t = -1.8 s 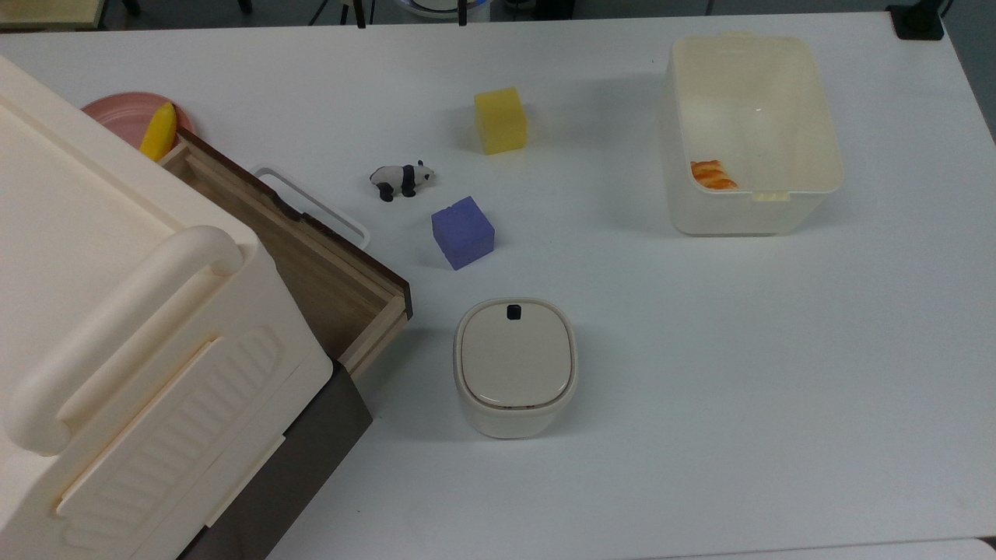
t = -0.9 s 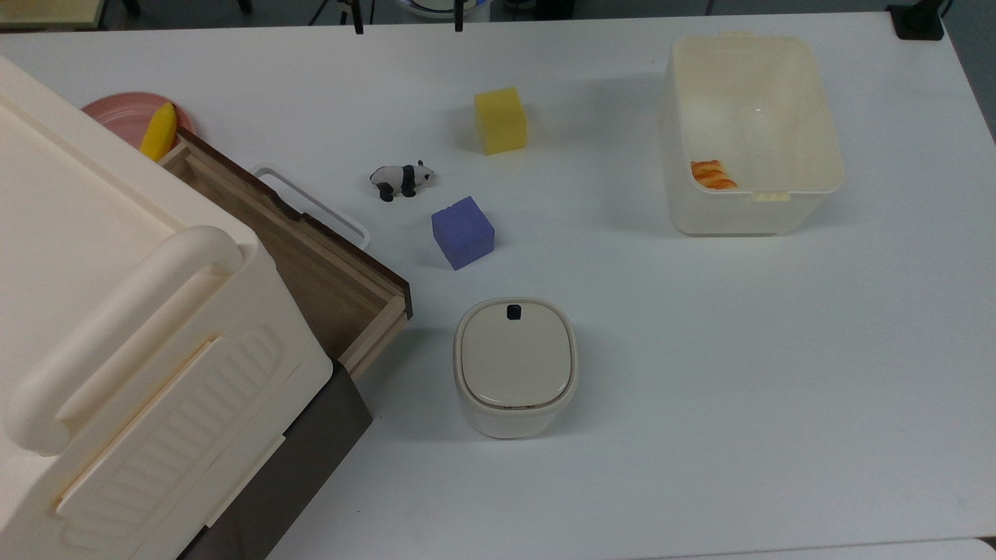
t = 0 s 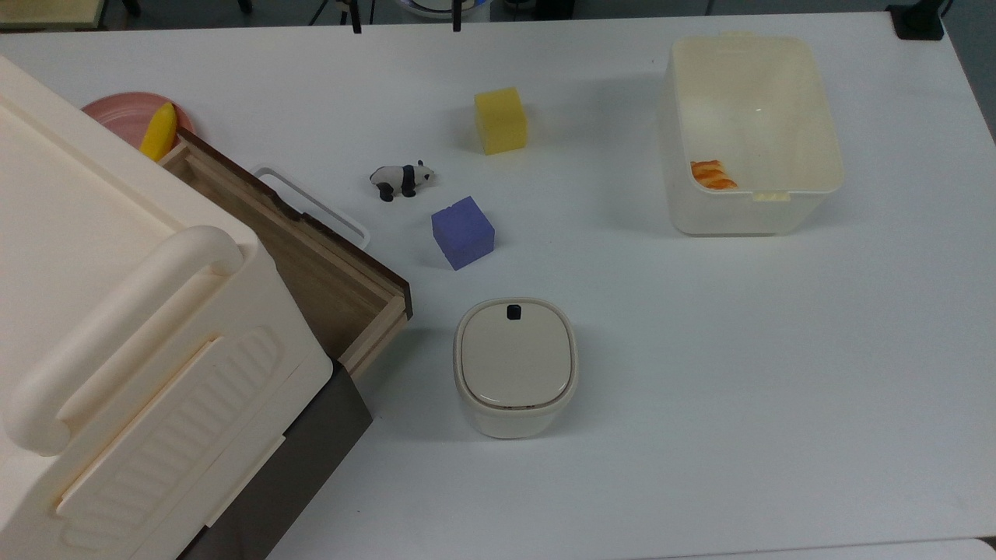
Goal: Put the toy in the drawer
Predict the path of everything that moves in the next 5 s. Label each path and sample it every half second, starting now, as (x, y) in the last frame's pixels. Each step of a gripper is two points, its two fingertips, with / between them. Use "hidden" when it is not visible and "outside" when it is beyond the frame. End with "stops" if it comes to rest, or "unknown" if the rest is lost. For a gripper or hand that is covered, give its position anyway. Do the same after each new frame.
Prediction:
gripper: (361, 27)/(451, 25) (351, 25)/(442, 26) (349, 25)/(440, 26) (339, 25)/(430, 27) (340, 26)/(430, 28) (341, 29)/(431, 31) (378, 95)/(453, 91) (385, 133)/(452, 126) (382, 131)/(451, 131) (377, 99)/(437, 136) (354, 98)/(406, 142)

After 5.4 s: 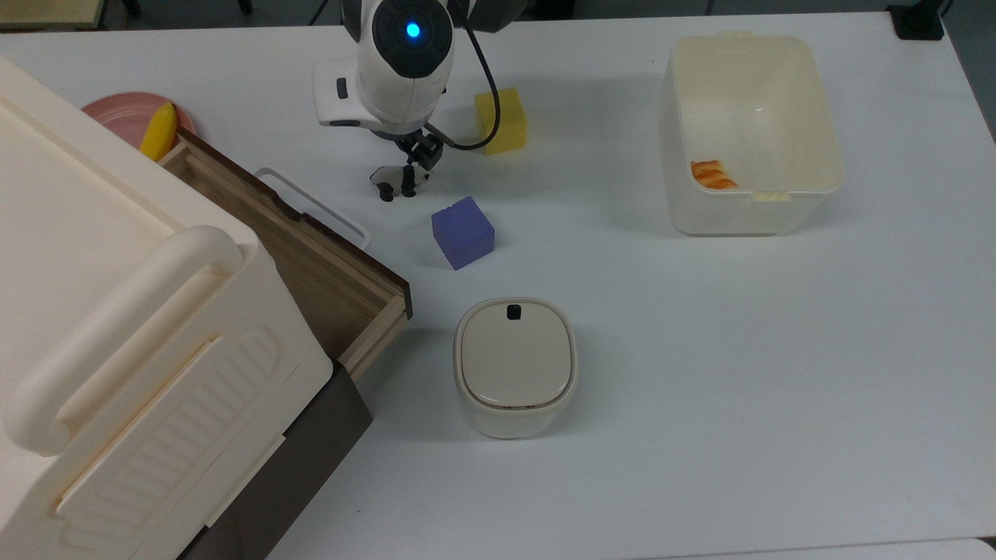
toy panda: (401, 180) (401, 180) (401, 180) (401, 180) (402, 190) (400, 191) (396, 180) (385, 156) (341, 123) (275, 127) (236, 197)
gripper: (361, 118)/(411, 160) (353, 136)/(394, 186) (363, 154)/(403, 203) (392, 160)/(433, 206) (403, 178)/(422, 199) (404, 179)/(421, 198) (403, 163)/(421, 181) (390, 142)/(410, 160) (351, 107)/(374, 126) (273, 105)/(299, 122) (244, 198)/(269, 213)

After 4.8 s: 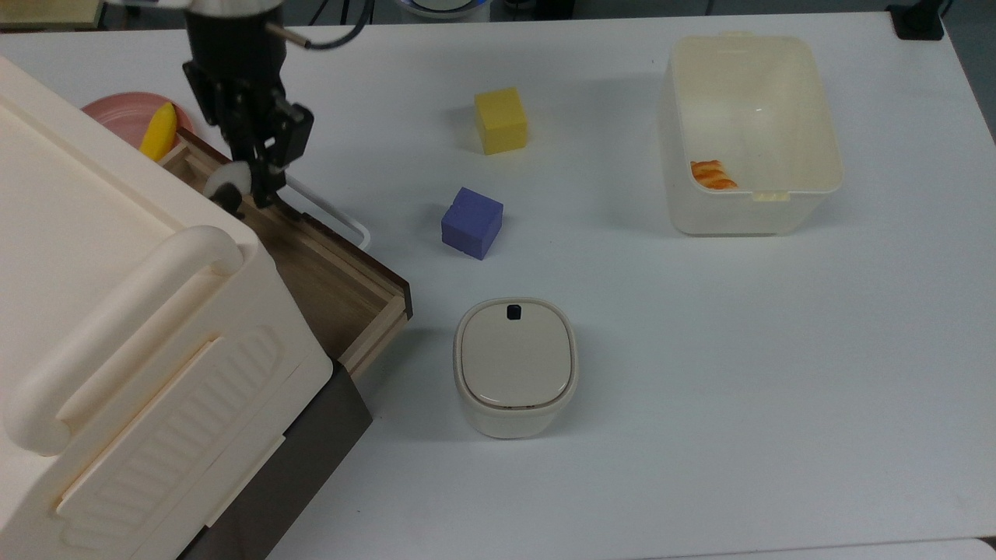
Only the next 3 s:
toy panda: (238, 184) (232, 222) hidden hidden hidden hidden hidden
gripper: (246, 175)/(272, 190) (243, 224)/(268, 240) (232, 220)/(269, 241) (218, 211)/(274, 242) (251, 146)/(323, 179) (367, 53)/(455, 68) (380, 53)/(466, 62)

